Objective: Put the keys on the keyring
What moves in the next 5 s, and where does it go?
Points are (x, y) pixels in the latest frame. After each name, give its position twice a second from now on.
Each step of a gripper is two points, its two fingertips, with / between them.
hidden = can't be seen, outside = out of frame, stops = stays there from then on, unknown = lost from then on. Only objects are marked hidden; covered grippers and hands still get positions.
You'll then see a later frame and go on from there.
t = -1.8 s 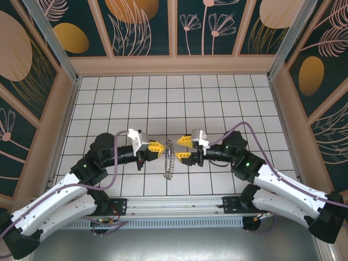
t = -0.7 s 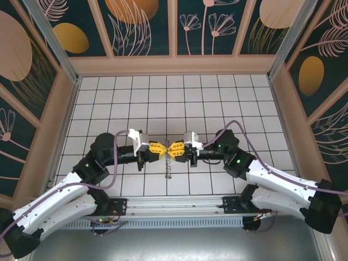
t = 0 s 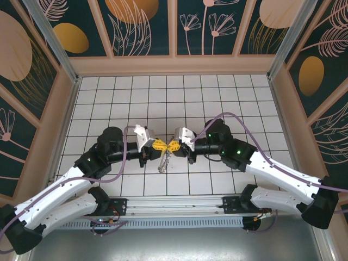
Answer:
robot's left gripper: (167, 146)/(167, 148) (165, 149)/(165, 149) (165, 148)/(165, 148) (166, 144)/(167, 146) (165, 151)/(165, 151) (166, 149)/(166, 149) (166, 143)/(166, 143) (165, 149)/(165, 149) (167, 147)/(167, 147) (169, 138)/(169, 138) (168, 148)/(168, 148)
robot's right gripper: (168, 148)/(168, 148) (168, 150)/(168, 149) (167, 148)/(167, 147) (167, 145)/(167, 144) (167, 151)/(167, 151) (167, 150)/(167, 148) (167, 144)/(167, 144) (167, 151)/(167, 150) (167, 150)/(167, 149) (168, 140)/(168, 140) (169, 149)/(169, 149)

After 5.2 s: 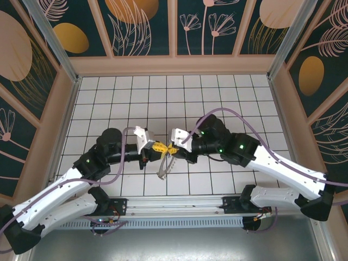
robot's left gripper: (167, 149)/(167, 149) (166, 147)/(166, 147) (164, 146)/(164, 146) (164, 146)/(164, 146) (165, 146)/(165, 146) (165, 146)/(165, 146) (166, 147)/(166, 147) (166, 147)/(166, 147) (166, 146)/(166, 146) (163, 139)/(165, 147) (162, 135)/(165, 143)
robot's right gripper: (169, 151)/(169, 150) (168, 152)/(168, 148) (172, 152)/(173, 146) (172, 150)/(172, 147) (169, 148)/(169, 148) (177, 154)/(177, 144) (171, 152)/(171, 143) (169, 151)/(168, 144) (167, 148)/(167, 148) (166, 146)/(166, 146) (169, 148)/(169, 148)

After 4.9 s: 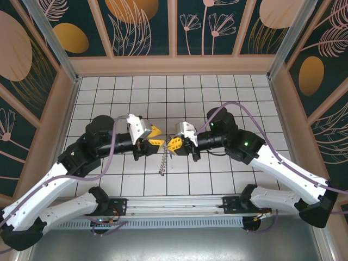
robot's left gripper: (161, 133)/(164, 141) (162, 142)/(165, 150) (165, 144)/(166, 150) (167, 147)/(167, 147) (166, 146)/(166, 146) (166, 146)/(166, 146) stops
robot's right gripper: (169, 148)/(169, 148) (169, 148)/(169, 148) (168, 148)/(168, 148) (169, 148)/(169, 148) (169, 148)/(169, 146) (170, 147)/(170, 147) (169, 147)/(169, 147) (168, 148)/(168, 145) (174, 149)/(174, 141) (170, 148)/(170, 142) (170, 146)/(170, 146)

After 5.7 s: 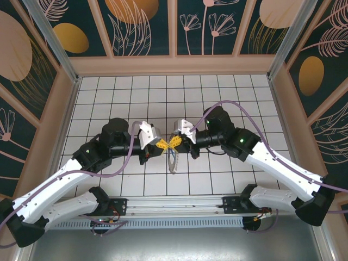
metal disc with keyrings: (173, 154) (163, 158) (160, 157) (165, 159) (169, 159) (170, 158) (172, 159) (167, 160) (162, 159) (165, 158) (167, 158)
key with blue tag: (173, 152) (169, 151) (169, 150) (169, 150) (169, 150) (169, 150) (169, 151) (168, 150) (166, 150) stops
robot's left gripper: (168, 146)/(168, 146) (168, 147)/(168, 147) (169, 147)/(169, 147) (169, 147)/(169, 147) (169, 147)/(169, 147) (167, 147)/(167, 147) (167, 147)/(167, 147) (167, 148)/(167, 148) (167, 148)/(167, 148) (164, 137)/(166, 144) (165, 142)/(166, 148)

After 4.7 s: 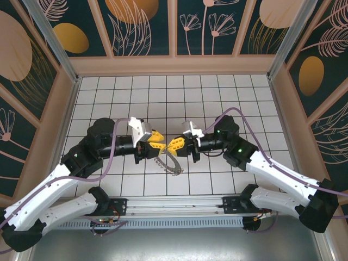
robot's left gripper: (164, 139)/(166, 145) (166, 145)/(167, 147) (166, 148)/(166, 148) (166, 146)/(166, 146) (165, 146)/(165, 146) (164, 147)/(164, 147) (163, 148)/(163, 148) (163, 147)/(163, 147) (163, 147)/(163, 147) (164, 149)/(164, 149) (165, 150)/(165, 150)
robot's right gripper: (169, 148)/(169, 148) (169, 148)/(169, 148) (168, 148)/(168, 148) (169, 147)/(169, 147) (169, 148)/(169, 147) (169, 147)/(169, 147) (167, 148)/(167, 148) (168, 149)/(168, 148) (167, 151)/(167, 149) (167, 152)/(167, 150) (169, 156)/(168, 149)

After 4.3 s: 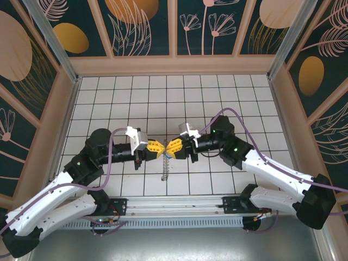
metal disc with keyrings: (165, 160) (166, 162) (167, 163) (164, 162) (163, 161) (166, 155) (167, 146) (165, 134) (166, 114) (174, 124) (177, 133)
key with blue tag: (167, 154) (166, 156) (167, 157) (168, 155) (168, 151) (169, 143) (167, 132) (165, 120) (165, 108) (183, 150) (183, 152)
robot's left gripper: (164, 148)/(164, 148) (165, 149)/(165, 149) (165, 150)/(165, 150) (165, 150)/(165, 150) (163, 148)/(163, 148) (164, 143)/(164, 143) (156, 137)/(162, 144) (143, 132)/(157, 143) (133, 130)/(151, 140) (133, 130)/(151, 139) (135, 130)/(154, 138)
robot's right gripper: (167, 152)/(167, 150) (167, 152)/(166, 150) (170, 160)/(168, 150) (165, 160)/(164, 156) (167, 152)/(167, 152) (169, 144)/(169, 144) (170, 136)/(170, 136) (165, 126)/(166, 126) (169, 108)/(169, 108) (180, 139)/(180, 139) (181, 144)/(188, 141)

